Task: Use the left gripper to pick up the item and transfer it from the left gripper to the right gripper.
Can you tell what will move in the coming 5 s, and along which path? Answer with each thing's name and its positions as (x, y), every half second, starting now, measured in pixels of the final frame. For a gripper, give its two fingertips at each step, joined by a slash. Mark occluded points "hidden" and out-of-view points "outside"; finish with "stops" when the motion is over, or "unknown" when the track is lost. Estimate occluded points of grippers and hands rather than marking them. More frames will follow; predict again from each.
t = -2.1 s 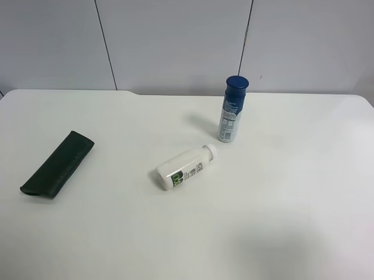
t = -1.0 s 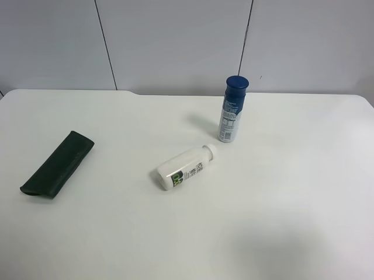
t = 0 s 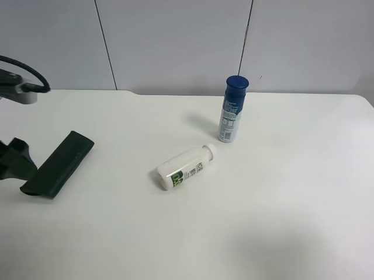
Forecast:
dark green leather glasses case: (58, 165) (58, 165) (58, 165) (58, 165) (57, 165) (55, 164) (49, 152) (51, 134) (79, 129) (114, 122) (153, 135)
left gripper: (34, 175)/(5, 160) (62, 187)/(33, 170) (71, 189)/(41, 172) (66, 183)/(35, 168) (66, 188)/(35, 173) (66, 177)/(40, 166) (59, 168)/(35, 155) (47, 163)/(28, 137) (67, 164)/(49, 133) (93, 163)/(77, 128) (115, 176)/(107, 139)

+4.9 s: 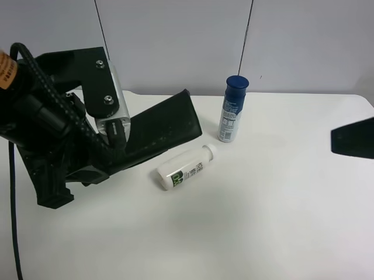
dark green leather glasses case: (146, 135) (173, 135) (188, 130) (191, 128) (192, 127) (193, 126) (193, 125) (197, 128) stops
left gripper: (109, 176)/(102, 139) (132, 176)/(125, 138) (145, 175)/(135, 132) (148, 173)/(136, 131) (152, 182)/(137, 117) (154, 187)/(138, 109) (123, 185)/(113, 99) outside outside outside outside
right gripper: (331, 141)/(358, 146) (257, 108)/(287, 125) (217, 106)/(246, 129) (209, 113)/(234, 133) (214, 119)/(226, 127) (217, 121)/(223, 125) (216, 120)/(222, 124) (219, 124)/(225, 128) stops

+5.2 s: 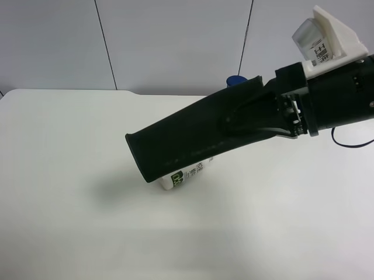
dark green leather glasses case: (199, 128) (228, 163) (256, 172) (274, 165) (268, 163) (256, 175) (263, 191) (255, 205) stops
right gripper: (222, 124)/(227, 128) (246, 156)/(251, 159) (269, 164)/(275, 167) (287, 158)/(292, 161) (279, 152)/(286, 155) (267, 161)/(274, 165) (261, 163)/(294, 167) (261, 164)/(297, 171) (291, 122)/(334, 127) (322, 90)/(373, 94) outside

